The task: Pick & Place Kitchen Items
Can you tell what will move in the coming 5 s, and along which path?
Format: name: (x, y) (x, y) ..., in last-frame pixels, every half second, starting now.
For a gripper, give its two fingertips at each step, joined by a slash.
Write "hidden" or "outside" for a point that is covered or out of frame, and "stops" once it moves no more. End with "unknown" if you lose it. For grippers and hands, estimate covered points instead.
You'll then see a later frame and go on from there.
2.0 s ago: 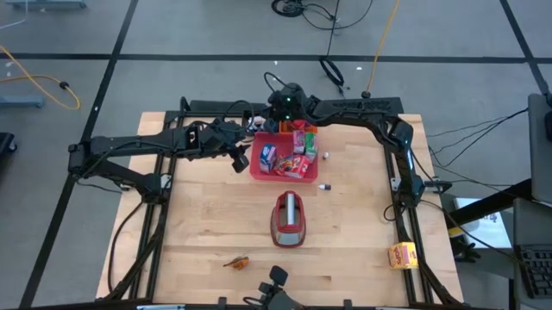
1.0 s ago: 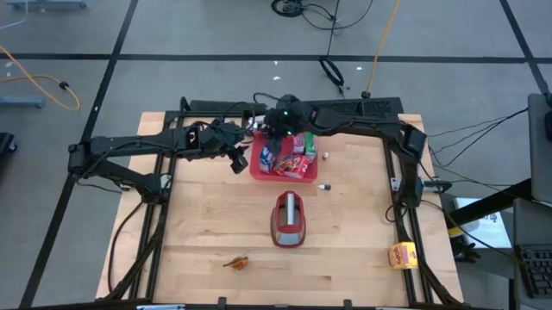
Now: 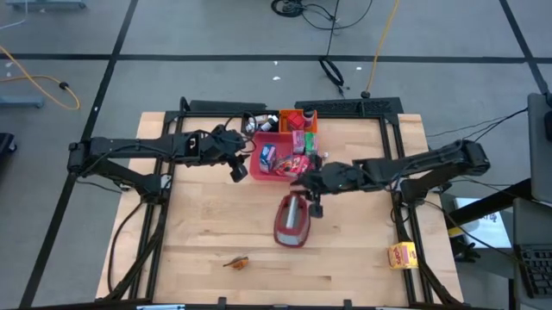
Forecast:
small white bottle with dark cap: hidden hidden hidden (324, 187) (324, 187) (324, 188) (324, 187) (315, 165) (296, 136) (272, 118) (261, 117)
robot's right gripper: (291, 190)/(291, 185) (304, 175)/(305, 170) (319, 178)/(321, 173) (324, 186)/(325, 181) (324, 190)/(325, 186) (324, 191)/(325, 188) (324, 190)/(325, 188) (316, 171)/(317, 169) (298, 139)/(298, 137) (271, 121)/(272, 119) (261, 117)/(262, 115)

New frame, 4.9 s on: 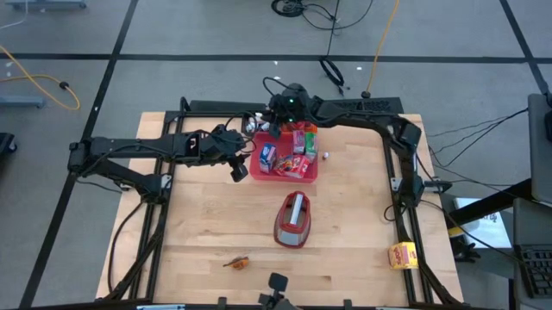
robot's right gripper: (262, 116)/(263, 115) (260, 118)/(261, 116) (260, 117)/(262, 113) (258, 121)/(260, 116) (267, 143)/(268, 137) (303, 157)/(304, 151) (323, 160)/(325, 155) (329, 162)/(332, 158) (329, 161)/(333, 157) (325, 161)/(328, 157) (322, 155)/(325, 152)

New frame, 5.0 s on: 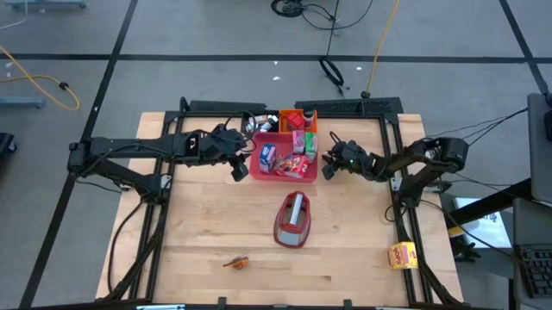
small white bottle: (325, 156) (325, 156) (328, 149) (314, 137) (292, 125) (269, 115) (266, 114) (265, 113) (264, 117) stops
robot's right gripper: (322, 155)/(325, 152) (322, 154)/(324, 152) (327, 150)/(329, 148) (314, 137)/(316, 135) (289, 123)/(291, 121) (268, 116)/(270, 114) (265, 113)/(267, 111) (263, 114)/(265, 112) (262, 116)/(265, 113) (261, 117)/(266, 111) (262, 122)/(266, 115)

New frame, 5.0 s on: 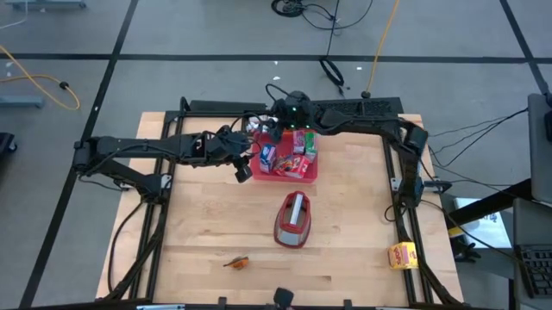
robot's right gripper: (262, 122)/(266, 115) (292, 161)/(293, 152) (338, 205)/(337, 197) (361, 234)/(360, 226) (379, 253)/(380, 250) (378, 262)/(378, 262) (405, 260)/(405, 260) (418, 257)/(418, 257) (424, 255)/(429, 251) (410, 254)/(422, 245) (407, 268)/(420, 258)

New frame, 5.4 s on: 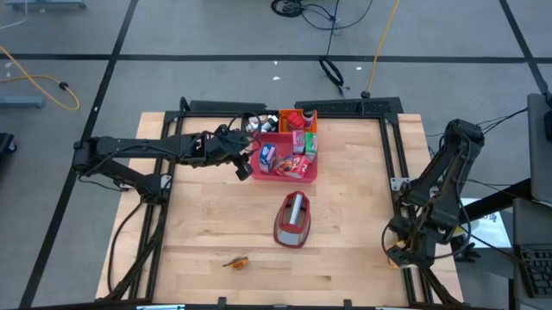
yellow food box: (403, 256) (397, 266) (394, 270) (394, 270) (395, 269) (396, 269) (394, 269) (390, 266) (376, 250) (356, 216) (337, 186)
robot's right gripper: (401, 260)/(414, 250) (389, 274)/(396, 263) (388, 274)/(396, 265) (388, 271)/(396, 262) (388, 269)/(397, 259) (386, 268)/(394, 259) (387, 268)/(393, 263) (386, 265)/(389, 262) (368, 248)/(371, 245) (348, 213)/(350, 210) (334, 180)/(336, 177)

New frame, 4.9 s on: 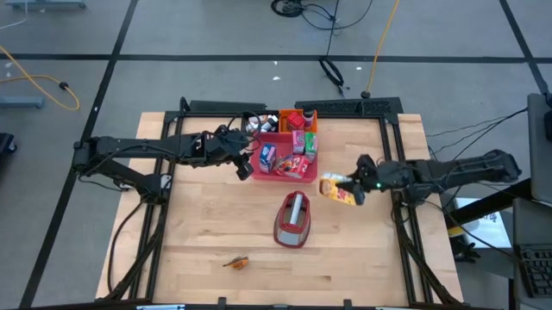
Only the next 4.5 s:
yellow food box: (340, 189) (328, 175) (318, 168) (312, 166) (306, 162) (303, 158) (303, 151) (300, 153) (297, 158) (293, 162)
robot's left gripper: (249, 146)/(253, 153) (249, 146)/(253, 153) (249, 146)/(253, 153) (249, 146)/(253, 153) (249, 146)/(253, 153) (249, 146)/(253, 153) (249, 146)/(253, 153) (258, 140)/(262, 146) (262, 135)/(267, 142) (262, 136)/(267, 143)
robot's right gripper: (337, 185)/(338, 182) (325, 171)/(327, 167) (316, 164)/(318, 161) (310, 160)/(312, 157) (303, 156)/(305, 153) (301, 153)/(302, 149) (301, 149)/(302, 145) (297, 151)/(298, 146) (291, 151)/(292, 147) (290, 156)/(293, 146)

